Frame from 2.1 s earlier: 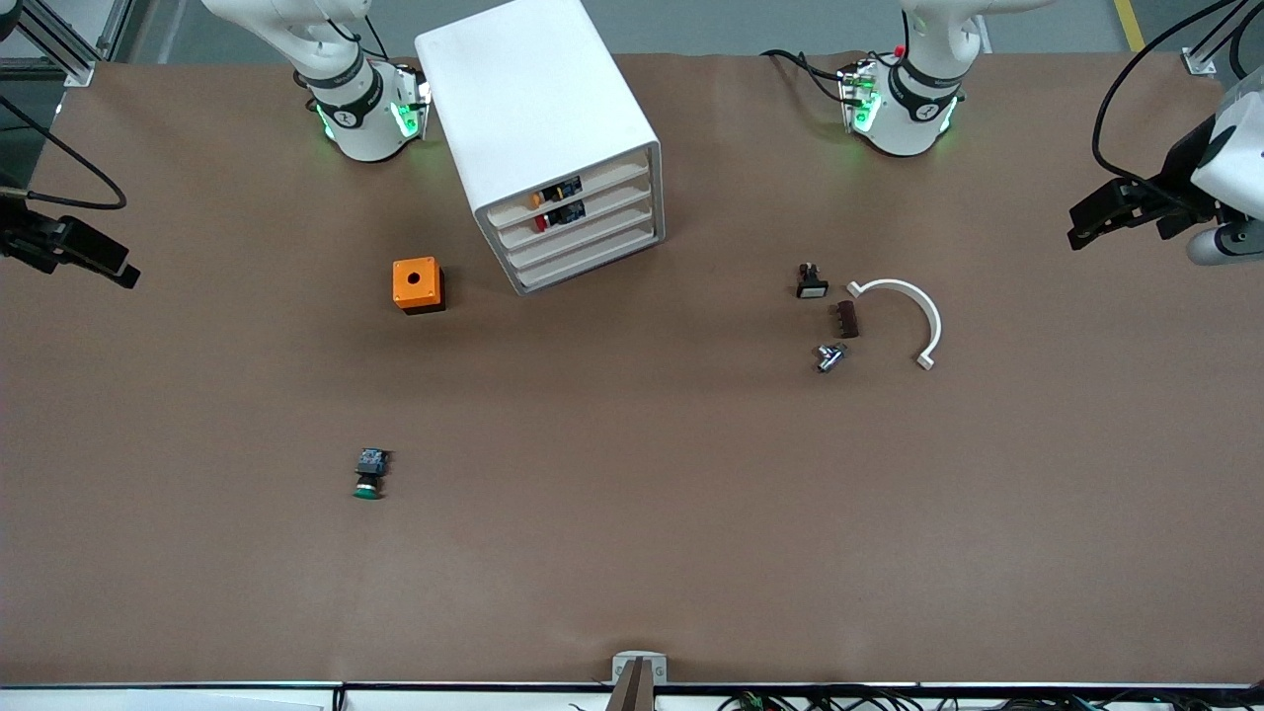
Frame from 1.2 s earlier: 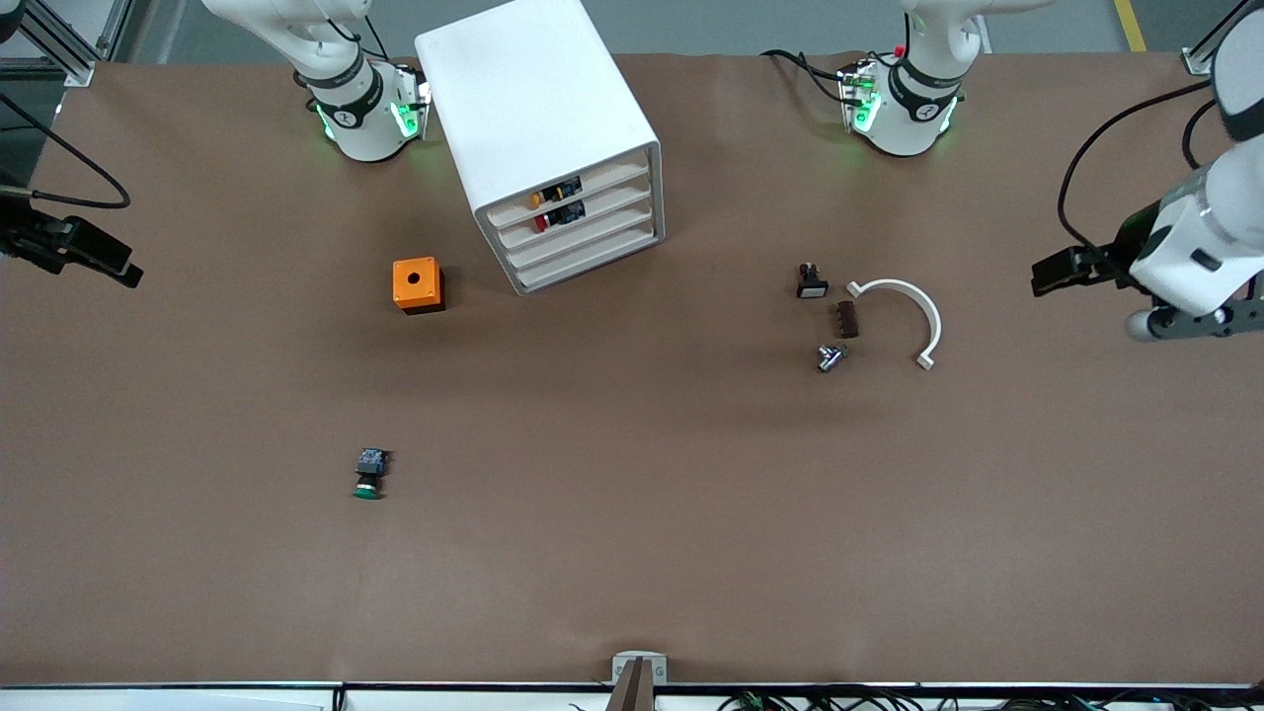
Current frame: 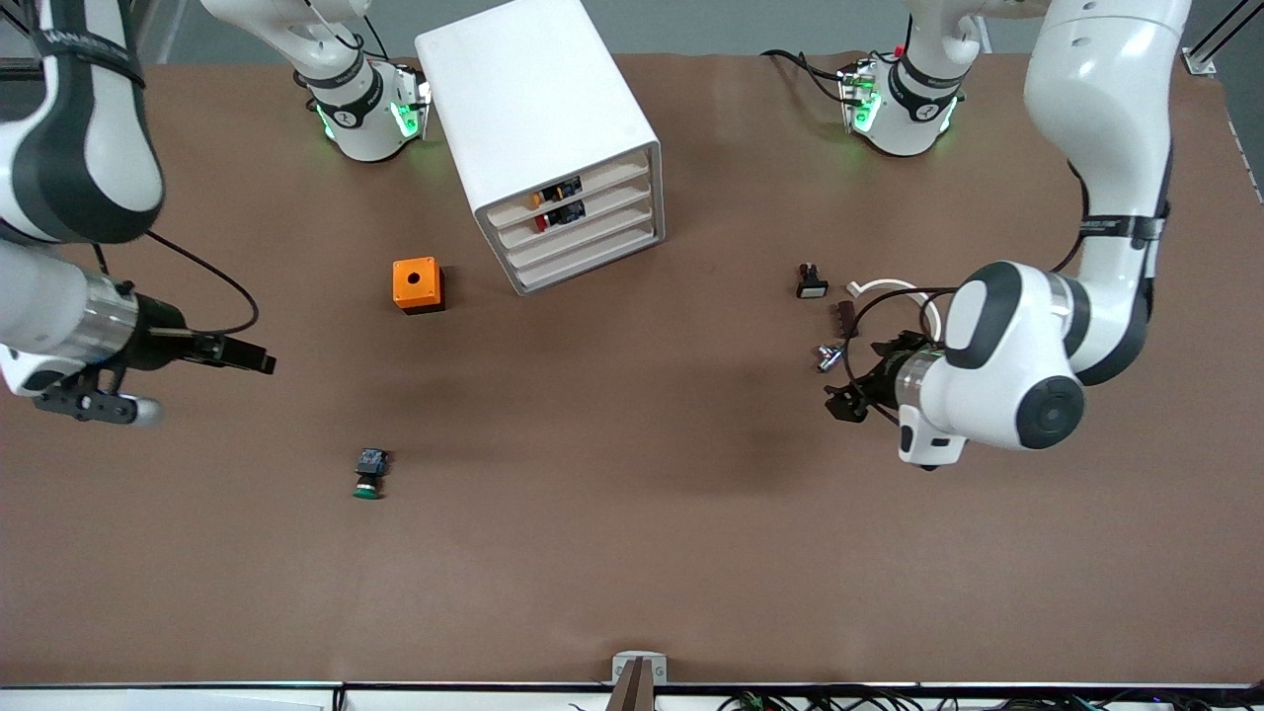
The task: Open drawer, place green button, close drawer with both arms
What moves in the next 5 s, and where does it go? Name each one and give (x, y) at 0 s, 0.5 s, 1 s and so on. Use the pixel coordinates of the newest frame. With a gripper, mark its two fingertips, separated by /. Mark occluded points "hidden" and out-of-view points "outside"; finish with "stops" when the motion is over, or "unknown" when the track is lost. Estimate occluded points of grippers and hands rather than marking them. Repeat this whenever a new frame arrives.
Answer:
green push button: (371, 474) (371, 474) (371, 474) (371, 474) (371, 474) (369, 473) (368, 468) (369, 461) (396, 439) (450, 398) (509, 355)
white drawer: (569, 205) (569, 205) (569, 205) (569, 205) (569, 205) (569, 205) (569, 205) (569, 205) (592, 251) (597, 263) (600, 269)
robot's left gripper: (831, 390)/(874, 350) (772, 379)/(802, 331) (717, 357)/(729, 304) (668, 337)/(668, 287) (642, 317)/(632, 276) (620, 280)/(609, 250) (595, 250)/(587, 225) (586, 229)/(585, 225) (611, 276)/(610, 272) (626, 311)/(623, 298) (669, 378)/(660, 333)
robot's right gripper: (212, 356)/(270, 365) (291, 411)/(346, 427) (322, 454)/(370, 473) (334, 457)/(380, 476) (346, 454)/(386, 471) (358, 459)/(379, 468) (364, 454)/(385, 462) (362, 445)/(383, 457) (391, 425)/(409, 443) (437, 363)/(454, 384) (503, 321)/(516, 344)

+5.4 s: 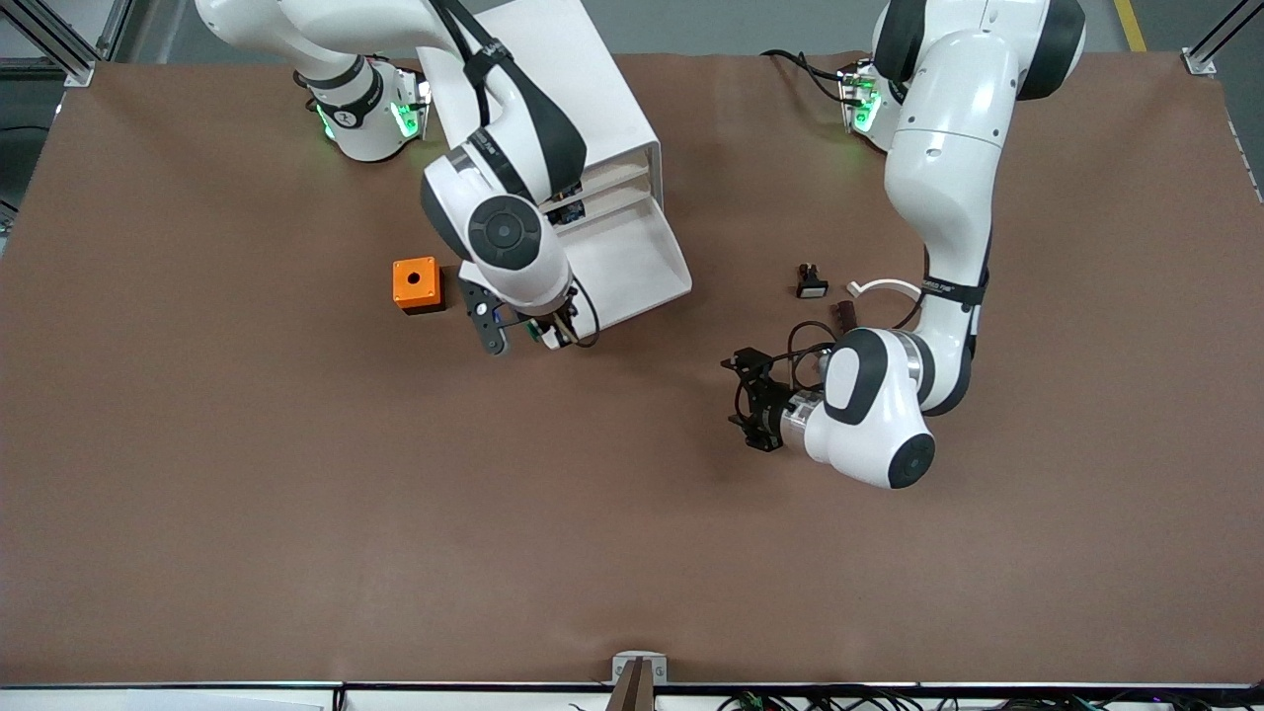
green push button: (553, 322) (574, 314) (595, 307) (604, 304) (604, 304) (604, 304) (593, 281) hidden hidden hidden (571, 233)
white drawer: (602, 275) (602, 275) (602, 275) (602, 275) (602, 275) (602, 275) (591, 251) (575, 219) (569, 205) stops
robot's left gripper: (730, 413)/(723, 363) (758, 420)/(770, 367) (751, 418)/(788, 377) (718, 414)/(760, 380) (674, 385)/(723, 367) (630, 343)/(680, 330) (601, 312)/(650, 297) (578, 275)/(626, 260) (569, 256)/(615, 241) (603, 316)/(651, 294) (753, 418)/(808, 388)
robot's right gripper: (553, 300)/(564, 323) (599, 280)/(607, 303) (605, 275)/(615, 307) (563, 287)/(585, 338) (441, 346)/(484, 391) (249, 376)/(307, 404) (99, 343)/(173, 354) (90, 284)/(167, 293) (102, 282)/(179, 287) stops

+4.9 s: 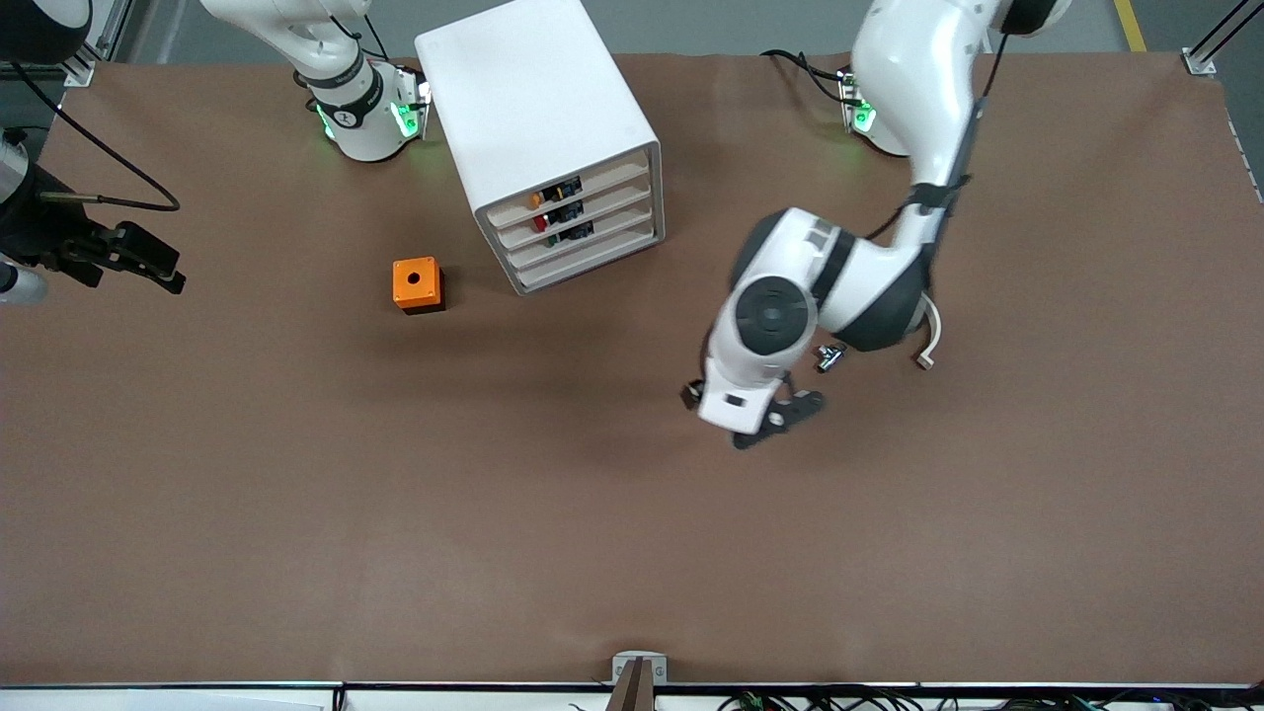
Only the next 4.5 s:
robot's left gripper: (708, 401)/(761, 373) (880, 423)/(941, 391) (1021, 356)/(1095, 331) (1074, 285)/(1154, 266) (1071, 259)/(1151, 242) (1056, 248)/(1136, 234) (1053, 247)/(1132, 234) (1045, 239)/(1126, 231) (1060, 238)/(1145, 231) (1062, 238)/(1147, 230)

